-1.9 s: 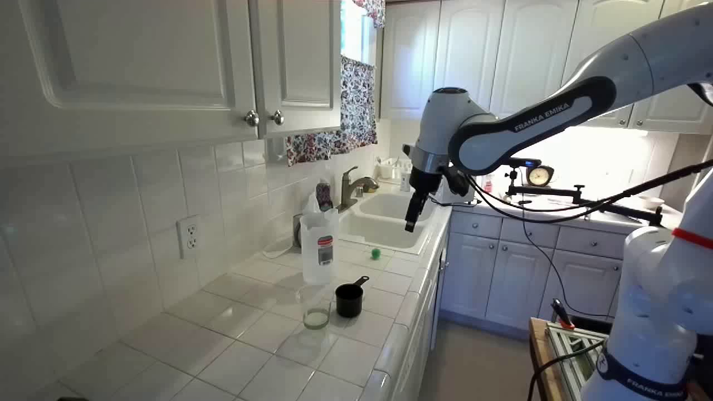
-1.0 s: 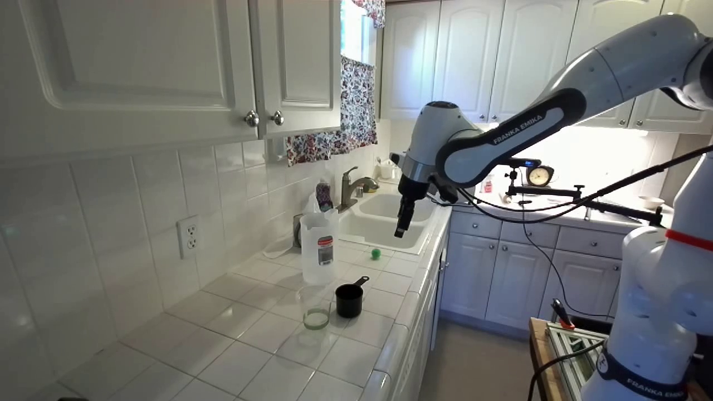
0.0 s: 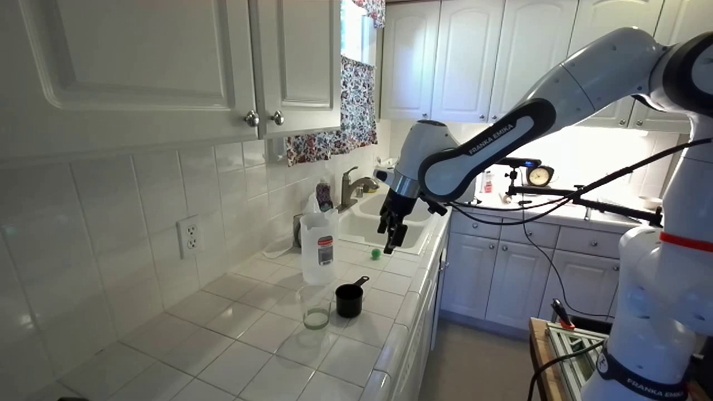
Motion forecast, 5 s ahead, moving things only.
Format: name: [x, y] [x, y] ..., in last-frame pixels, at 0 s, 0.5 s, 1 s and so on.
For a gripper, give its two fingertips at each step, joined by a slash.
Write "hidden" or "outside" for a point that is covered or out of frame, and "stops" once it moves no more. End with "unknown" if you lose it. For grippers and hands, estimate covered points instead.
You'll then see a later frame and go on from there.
gripper: [380, 233]/[387, 252] [380, 233]/[387, 252] [371, 226]/[380, 247] [367, 240]/[383, 259] [370, 243]/[388, 260] [359, 257]/[380, 273] [357, 265]/[379, 279] [353, 270]/[375, 284] [353, 278]/[368, 287] [356, 281]/[361, 285] [352, 275]/[358, 279]

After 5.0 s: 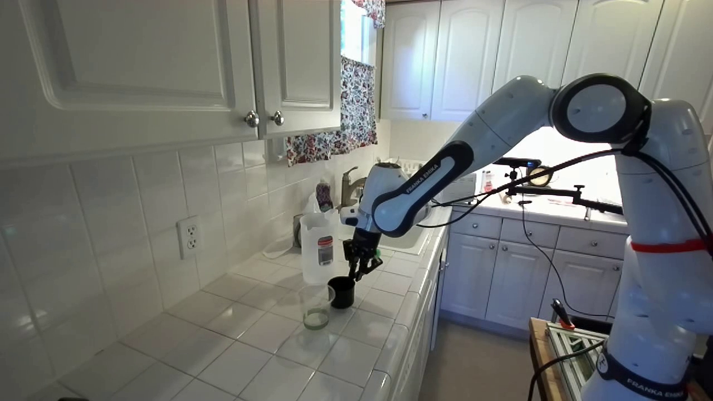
black measuring cup: [342, 291] [336, 271] [331, 259] [326, 253] [323, 252] [320, 252] [318, 250] [315, 247] stops
gripper: [352, 275]/[358, 279] [346, 257]/[352, 261] [341, 242]/[347, 247] [335, 236]/[340, 241] [334, 235]/[339, 240] [330, 236]/[336, 241] [326, 229]/[332, 235] [321, 228]/[328, 233] [315, 225]/[322, 230] stops

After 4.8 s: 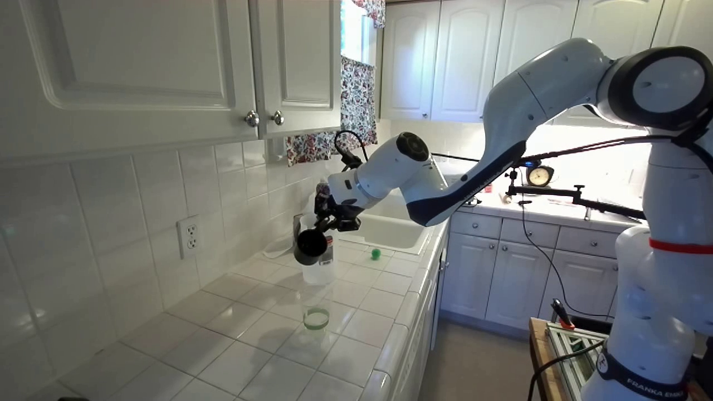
black measuring cup: [311, 245] [316, 250] stops

